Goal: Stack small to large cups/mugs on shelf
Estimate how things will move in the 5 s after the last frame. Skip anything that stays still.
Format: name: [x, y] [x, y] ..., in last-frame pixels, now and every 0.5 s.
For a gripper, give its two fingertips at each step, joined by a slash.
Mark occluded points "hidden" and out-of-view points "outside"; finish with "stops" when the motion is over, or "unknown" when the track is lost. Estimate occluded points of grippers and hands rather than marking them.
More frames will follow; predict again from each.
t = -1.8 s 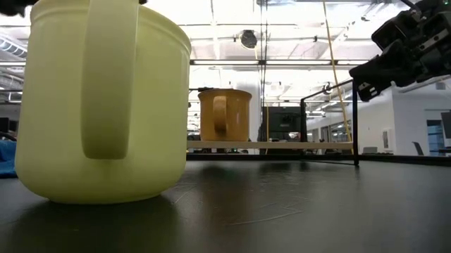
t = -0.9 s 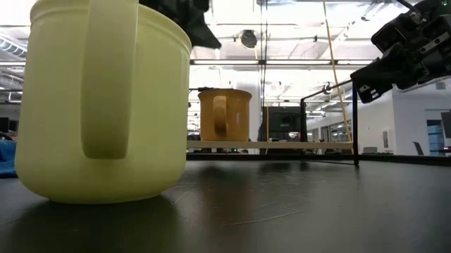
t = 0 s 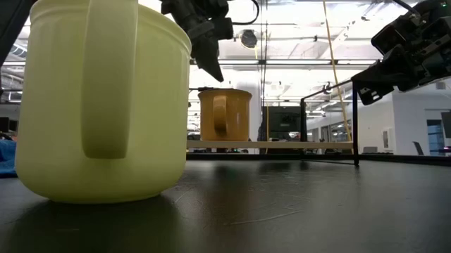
orange mug: [225, 115] [225, 115] [225, 115] [225, 115] [225, 115] [225, 115] [222, 115] [218, 114] [217, 115] stops
left gripper: [223, 80]/[220, 82] [226, 78]/[222, 73] [226, 92]/[219, 87] [223, 100]/[215, 96] [219, 106]/[210, 102] [216, 110]/[207, 107] [215, 110]/[208, 108] [212, 108]/[207, 107] [207, 110]/[203, 109] [205, 112]/[200, 110] [201, 112]/[196, 110]

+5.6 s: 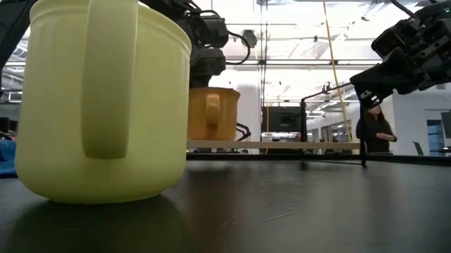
left gripper: [197, 110]/[192, 109] [200, 108]/[193, 106] [208, 100]/[197, 98] [213, 89]/[204, 87] [206, 49]/[200, 50] [185, 16]/[182, 19] [124, 39]/[120, 41] [100, 64]/[96, 66] [123, 82]/[120, 84] [131, 84]/[129, 87] [132, 84]/[130, 87]
right gripper: [351, 81]/[350, 77] [351, 81]/[350, 77] [351, 81]/[350, 77] [351, 81]/[350, 77] [351, 81]/[350, 77] [351, 81]/[350, 77] [351, 81]/[350, 77] [351, 81]/[350, 77] [351, 81]/[350, 77] [344, 73]/[342, 69] [326, 52]/[324, 49]

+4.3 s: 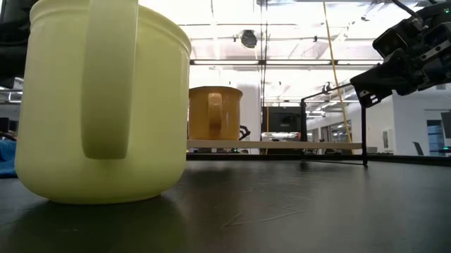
right gripper: [351, 81]/[350, 77] [333, 61]/[331, 57] [315, 40]/[313, 36] [291, 18]/[289, 14] [259, 21]/[256, 17] [229, 3]/[226, 0] [187, 17]/[183, 11] [171, 28]/[167, 15] [163, 53]/[154, 42] [163, 66]/[160, 56] [161, 77]/[166, 69]

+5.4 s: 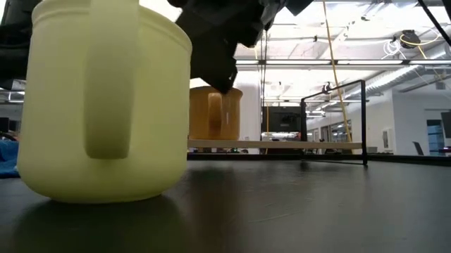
pale yellow mug: [105, 100] [100, 99] [96, 97] [149, 87] [224, 110] [247, 117] [257, 117] [266, 113] [275, 108] [280, 105] [280, 105]
right gripper: [156, 83]/[168, 76] [156, 85]/[166, 79] [155, 86]/[165, 83] [175, 80]/[181, 78] [226, 84]/[231, 83] [245, 85]/[250, 84] [253, 84]/[258, 83] [256, 71]/[263, 71] [258, 55]/[266, 57] [267, 35]/[275, 39] [287, 19]/[294, 24]

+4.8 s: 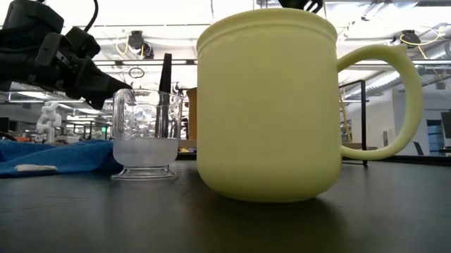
pale yellow mug: [280, 105] [280, 105] [280, 105] [280, 105] [280, 105] [284, 106] [291, 106] [281, 94] [264, 78] [263, 66] [267, 56]
left gripper: [133, 86]/[130, 90] [132, 87]/[130, 90] [132, 87]/[130, 91] [130, 89]/[128, 92] [130, 90]/[128, 93] [129, 91]/[127, 94] [129, 91]/[127, 95] [128, 92]/[126, 95] [127, 94]/[125, 98] stops
right gripper: [278, 20]/[285, 25] [279, 19]/[286, 24] [266, 20]/[273, 25] [266, 43]/[273, 47] [266, 58]/[273, 61] [266, 64]/[273, 66] [264, 67]/[269, 68] [257, 57]/[262, 58] [260, 57]/[265, 58] [265, 50]/[270, 51] [270, 41]/[275, 41]

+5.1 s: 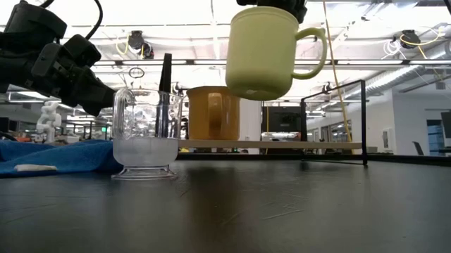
pale yellow mug: [268, 53] [274, 30] [284, 39] [293, 60] [297, 80] [287, 92] [276, 104] [273, 109] [275, 111] [273, 116] [268, 117]
right gripper: [271, 39]/[276, 39] [279, 16]/[284, 17] [291, 26]/[296, 26] [299, 50]/[304, 50] [303, 73]/[308, 73] [293, 86]/[298, 86] [284, 99]/[289, 99] [281, 105]/[286, 105] [283, 107]/[288, 107] [280, 112]/[285, 112] [275, 114]/[280, 114]

